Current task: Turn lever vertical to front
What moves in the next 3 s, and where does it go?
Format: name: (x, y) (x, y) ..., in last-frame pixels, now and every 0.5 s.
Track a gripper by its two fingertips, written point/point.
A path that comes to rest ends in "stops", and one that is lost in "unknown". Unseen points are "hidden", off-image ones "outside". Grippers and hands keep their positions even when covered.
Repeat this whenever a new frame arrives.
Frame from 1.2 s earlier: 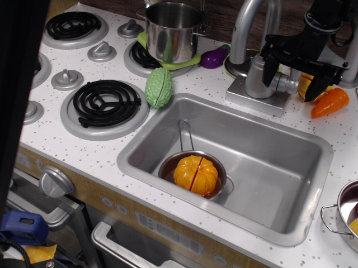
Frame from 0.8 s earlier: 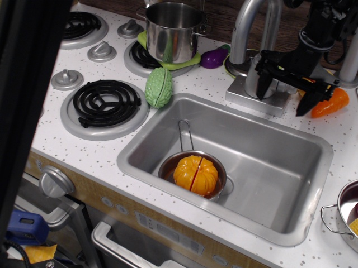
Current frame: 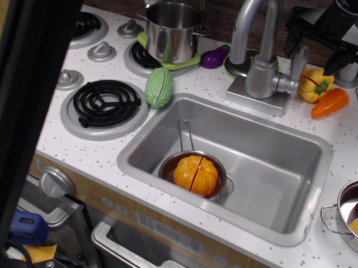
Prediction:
silver faucet lever: (295, 71) (295, 71) (292, 79) (289, 89) (287, 94) (286, 98) (286, 100)
black robot gripper: (288, 57)/(324, 75) (287, 56)/(315, 70) (283, 74)/(304, 82) (277, 92)/(297, 97) (273, 104)/(300, 111) (270, 116)/(305, 125) (268, 123)/(308, 133)

